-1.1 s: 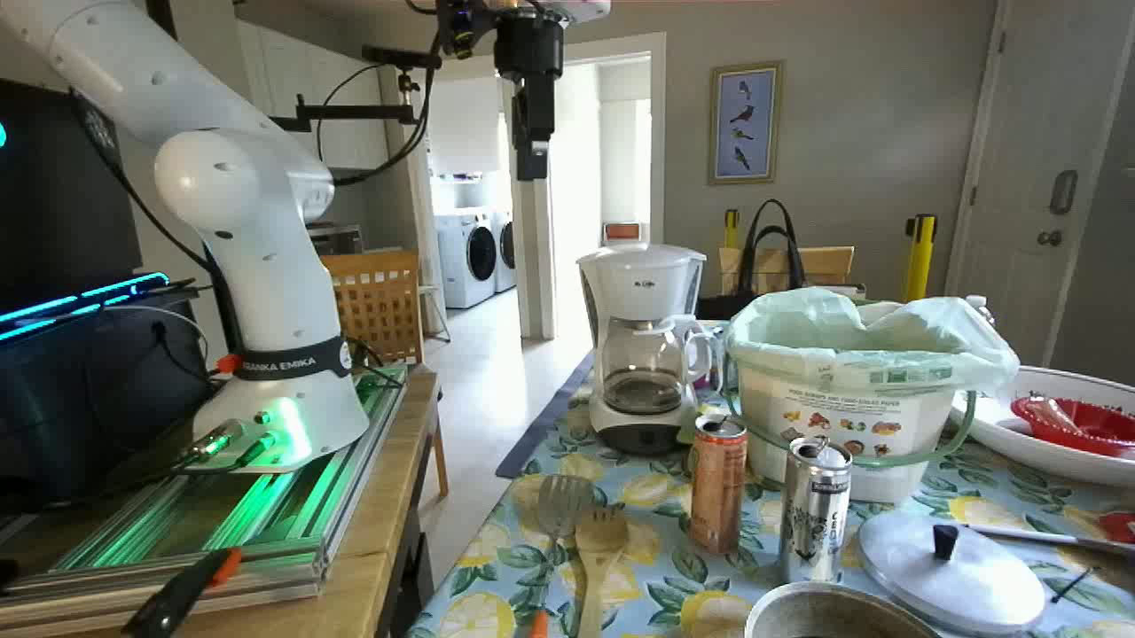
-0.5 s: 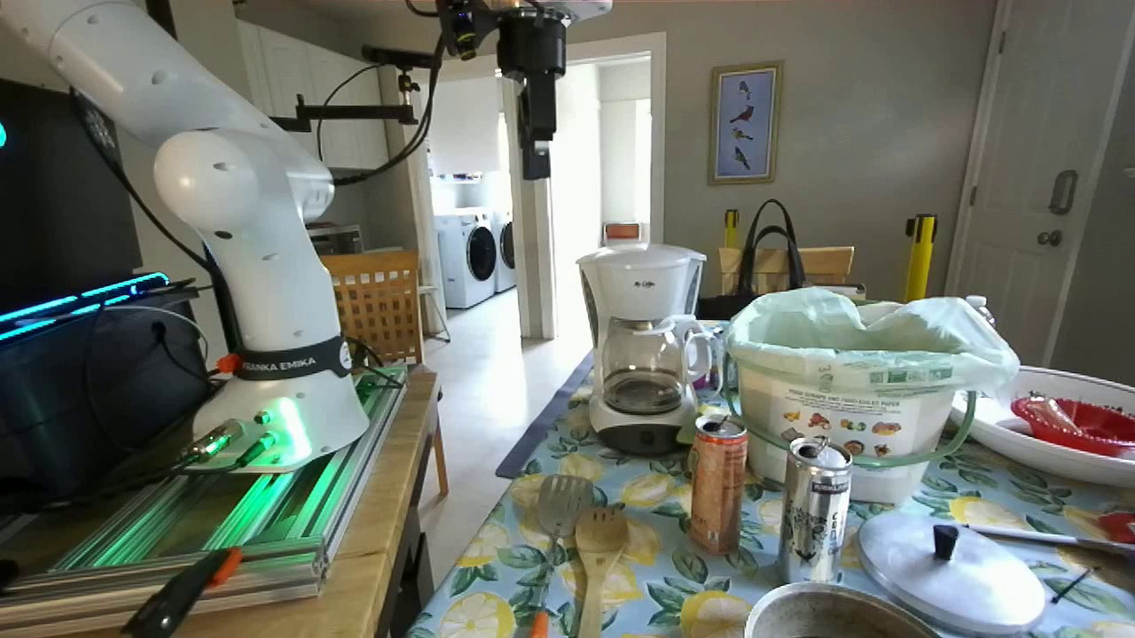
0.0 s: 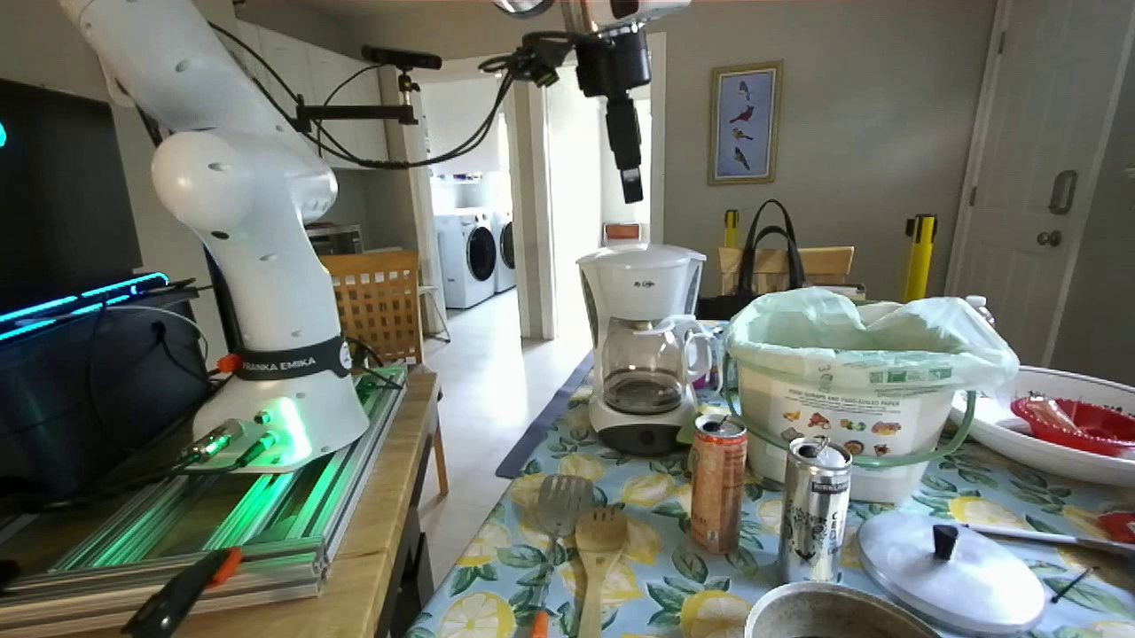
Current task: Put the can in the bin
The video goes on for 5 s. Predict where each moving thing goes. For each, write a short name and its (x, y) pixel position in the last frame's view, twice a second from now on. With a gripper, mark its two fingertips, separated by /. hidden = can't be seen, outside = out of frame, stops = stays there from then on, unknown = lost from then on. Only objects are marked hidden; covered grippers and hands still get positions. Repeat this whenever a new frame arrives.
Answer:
orange can: (718, 484) (718, 484) (718, 484) (718, 484) (718, 484) (718, 484) (718, 484) (719, 478) (721, 450) (722, 423) (734, 360)
gripper: (637, 202)/(636, 189) (687, 265)/(678, 246) (705, 335)/(690, 310) (720, 388)/(698, 358) (726, 418)/(704, 385) (728, 420)/(706, 386) (732, 433)/(708, 399) (740, 447)/(715, 416) (742, 451)/(723, 428) (748, 413)/(725, 395) (755, 304)/(726, 300)

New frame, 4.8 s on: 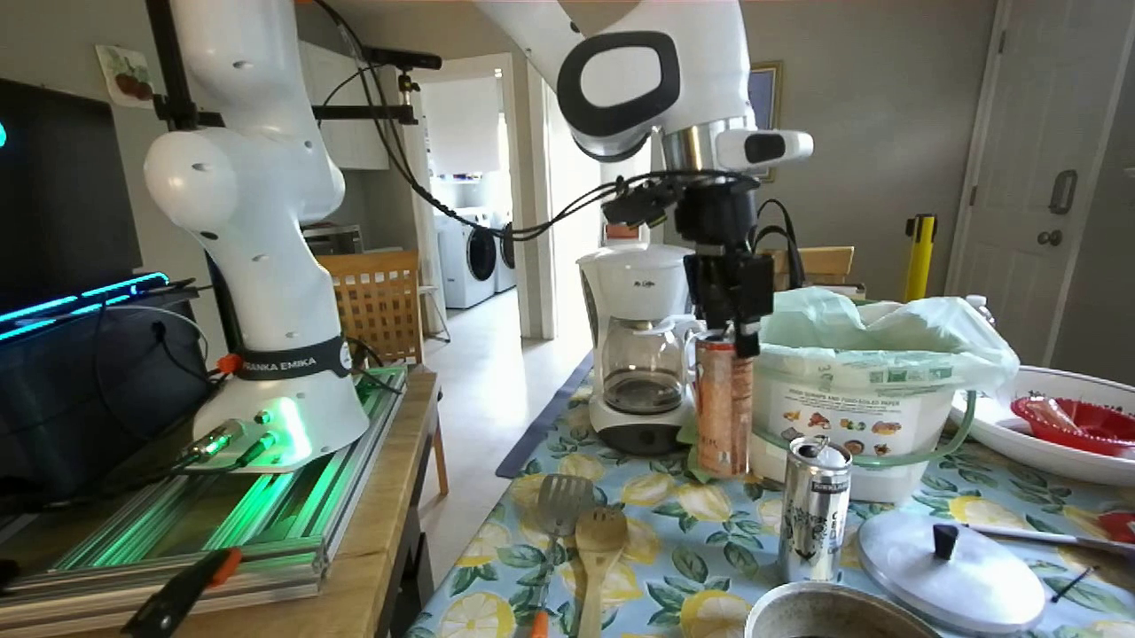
orange can: (724, 406) (749, 291) (774, 208) (799, 158) (821, 142) (837, 133) hidden hidden hidden hidden hidden
gripper: (748, 353)/(722, 343) (767, 229)/(736, 235) (785, 134)/(752, 150) (803, 85)/(768, 103) (830, 67)/(792, 86) (850, 69)/(810, 87) (855, 65)/(808, 87) (860, 56)/(800, 85) (839, 90)/(786, 108) (800, 148)/(760, 153) (751, 264)/(727, 250)

